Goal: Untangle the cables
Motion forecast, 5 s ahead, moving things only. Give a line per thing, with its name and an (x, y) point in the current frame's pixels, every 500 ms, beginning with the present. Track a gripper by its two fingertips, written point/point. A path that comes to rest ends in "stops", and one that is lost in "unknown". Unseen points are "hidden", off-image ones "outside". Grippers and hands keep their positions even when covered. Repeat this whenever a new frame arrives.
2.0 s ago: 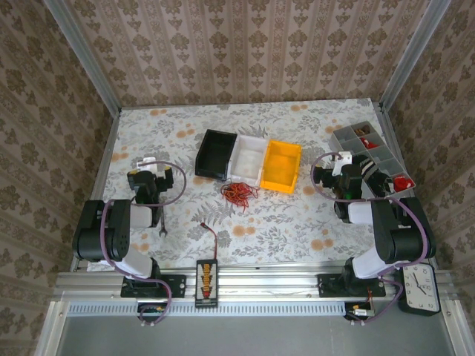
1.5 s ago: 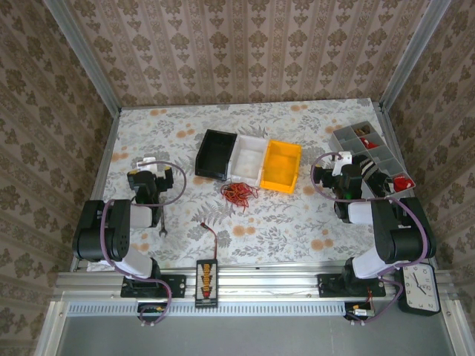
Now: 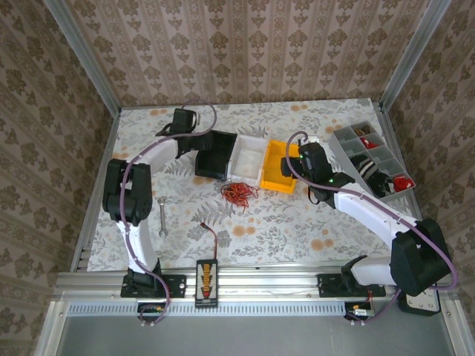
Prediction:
white bin: (248, 159) (247, 153) (246, 146) stops
yellow bin: (281, 166) (280, 154) (279, 142) stops
red cable: (243, 194) (243, 194) (243, 194) (243, 194) (243, 194) (243, 195) (248, 193) (253, 191) (273, 179) (294, 155) (284, 132)
robot's left gripper: (188, 141)/(207, 140) (197, 149)/(203, 149) (193, 147)/(206, 145) (218, 155)/(233, 161) (226, 182)/(240, 188) (226, 184)/(239, 190) (225, 185)/(238, 190) (232, 190)/(233, 190) (232, 187)/(232, 187) (232, 189)/(232, 189) (234, 191)/(234, 192)
robot's right gripper: (287, 161)/(310, 160) (282, 164)/(305, 162) (261, 177)/(281, 170) (256, 193)/(266, 188) (257, 191)/(264, 189) (253, 190)/(261, 188) (253, 195)/(258, 193) (262, 192)/(263, 192) (304, 175)/(305, 175) (326, 162)/(327, 162) (312, 131)/(313, 131)

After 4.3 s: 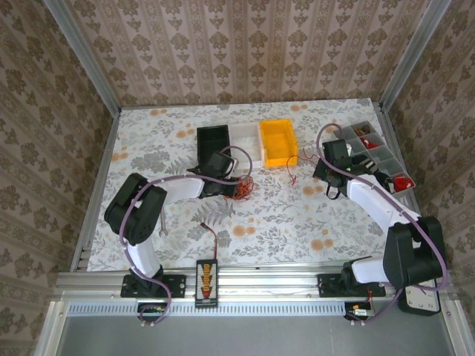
red cable: (298, 164) (288, 141) (278, 137) (276, 142) stops
red cable: (243, 189) (244, 194) (244, 195) (243, 195) (244, 196) (245, 198) (246, 200) (246, 200) (248, 200) (248, 200) (256, 189)
red cable: (242, 190) (243, 195) (243, 196) (243, 196) (243, 197) (244, 199) (244, 200) (244, 200) (246, 201) (246, 202) (250, 193)
thin red cable: (243, 188) (244, 193) (244, 195) (243, 194) (244, 195) (244, 197) (244, 199) (244, 199) (246, 200) (246, 200) (248, 192)
black cable: (240, 188) (242, 193) (242, 195) (241, 194) (241, 195) (242, 197) (242, 199) (242, 199) (243, 200) (243, 200) (245, 194)
orange cable: (239, 191) (240, 196) (240, 198) (240, 197) (240, 198) (240, 200) (240, 201) (240, 201) (242, 202) (242, 202) (241, 198)
robot's left gripper: (231, 187)/(231, 187) (234, 192)/(234, 192) (233, 191)/(234, 191) (233, 191)/(233, 191) (233, 191)/(233, 191) (235, 192)/(240, 194) (229, 185)/(240, 190) (231, 188)/(241, 193) (233, 194)/(243, 199) (233, 196)/(242, 200) (238, 195)/(238, 196)
robot's right gripper: (326, 170)/(326, 170) (319, 133)/(319, 133) (303, 128)/(303, 128) (288, 141)/(289, 141) (280, 138)/(292, 138) (272, 161)/(284, 161) (254, 193)/(259, 192) (253, 194)/(259, 192) (254, 193)/(260, 191) (256, 195)/(258, 194) (266, 185)/(266, 185)

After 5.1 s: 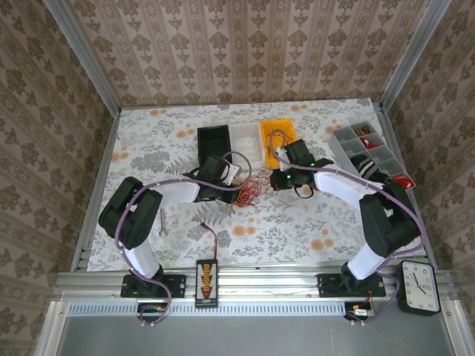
red cable: (258, 186) (286, 175) (296, 173) (300, 171) (300, 171) (301, 169) (307, 163) (312, 156) (301, 151) (285, 147) (277, 145)
red cable: (251, 191) (258, 186) (277, 185) (285, 185) (285, 185) (286, 185) (289, 187) (293, 189) stops
thin red cable: (249, 191) (250, 186) (261, 186) (266, 187) (266, 187) (264, 189) (255, 189) (245, 190) stops
black cable: (245, 192) (246, 189) (259, 189) (264, 189) (264, 189) (261, 191) (249, 193) (237, 195) stops
orange cable: (241, 197) (238, 194) (240, 196) (240, 198) (240, 198) (239, 198) (231, 201) (223, 203) stops
robot's left gripper: (237, 194)/(237, 194) (230, 193)/(230, 193) (229, 193)/(230, 193) (234, 171)/(247, 181) (268, 187)/(277, 198) (273, 192)/(273, 192) (245, 193)/(245, 193) (252, 180)/(261, 188) (218, 161)/(232, 163) (208, 165)/(222, 166) (210, 167)/(224, 167)
robot's right gripper: (272, 182)/(272, 182) (313, 173)/(314, 173) (333, 170)/(333, 171) (315, 172)/(316, 172) (315, 172)/(316, 173) (316, 173)/(316, 173) (342, 171)/(342, 171) (336, 165)/(337, 165) (313, 130)/(314, 130) (289, 129)/(289, 130) (285, 147)/(285, 147)

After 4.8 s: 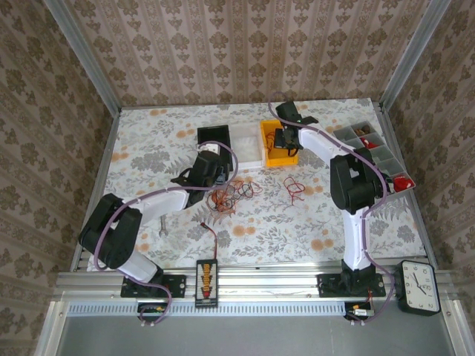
red cable: (294, 189) (294, 189) (294, 189) (294, 189) (294, 189) (294, 189) (289, 173) (285, 157) (280, 142) stops
robot's left gripper: (209, 165)/(223, 166) (211, 167)/(225, 168) (214, 164)/(228, 165) (217, 169)/(231, 172) (218, 172)/(232, 176) (219, 173)/(233, 177) (219, 172)/(233, 176) (216, 173)/(230, 176) (213, 174)/(228, 178) (215, 183)/(230, 188) (217, 192)/(228, 196)
robot's right gripper: (285, 143)/(285, 143) (284, 147)/(284, 147) (281, 137)/(289, 139) (290, 168)/(304, 171) (286, 190)/(302, 190) (289, 191)/(291, 191) (293, 182)/(294, 182) (288, 132)/(289, 132) (278, 131)/(289, 133) (254, 177)/(265, 174) (248, 194)/(256, 191)

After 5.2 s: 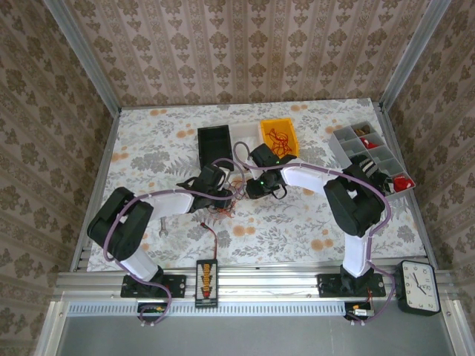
thin red cable: (243, 189) (252, 188) (252, 188) (255, 185) (252, 186) (249, 186) stops
black cable: (235, 194) (246, 192) stops
robot's left gripper: (218, 194)/(227, 197) (223, 194)/(224, 195) (224, 194)/(225, 195) (224, 194)/(225, 194) (220, 189)/(221, 190) (224, 190)/(225, 190) stops
robot's right gripper: (251, 194)/(255, 192) (267, 189)/(268, 189) (265, 190)/(270, 189) (271, 190)/(272, 190) (312, 180)/(313, 180) (256, 186)/(266, 184) (258, 192)/(266, 189) (254, 193)/(262, 188) (255, 194)/(263, 189) (259, 180)/(268, 176) (259, 188)/(267, 183)

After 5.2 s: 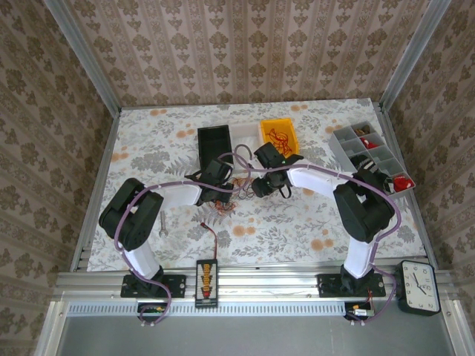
thin red cable: (247, 186) (247, 186) (243, 185) (248, 183) (278, 178) (321, 191) (322, 161) (300, 118) (283, 135) (280, 141) (281, 145)
black cable: (242, 192) (242, 192) (240, 193) (246, 190) (270, 182) (256, 182) (221, 184) (225, 183) (225, 183) (227, 183) (235, 183)
orange cable: (224, 205) (224, 205) (224, 205) (224, 205) (222, 204) (203, 200) (203, 195) (222, 200) (221, 200) (219, 202) (216, 206)
robot's left gripper: (225, 190)/(225, 190) (225, 190)/(225, 190) (225, 190)/(225, 190) (225, 190)/(225, 190) (223, 190)/(224, 190) (196, 186)/(197, 185) (199, 180)/(200, 180) (223, 183)/(223, 183) (221, 182)/(222, 182) (220, 184)/(220, 184) (218, 188)/(218, 188)
robot's right gripper: (257, 190)/(265, 185) (259, 191)/(267, 185) (256, 192)/(264, 185) (260, 185)/(261, 185) (308, 176)/(309, 176) (336, 180)/(337, 180) (336, 173)/(337, 173) (310, 123)/(312, 123) (288, 127)/(289, 127) (278, 128)/(280, 129) (275, 130)/(285, 133)

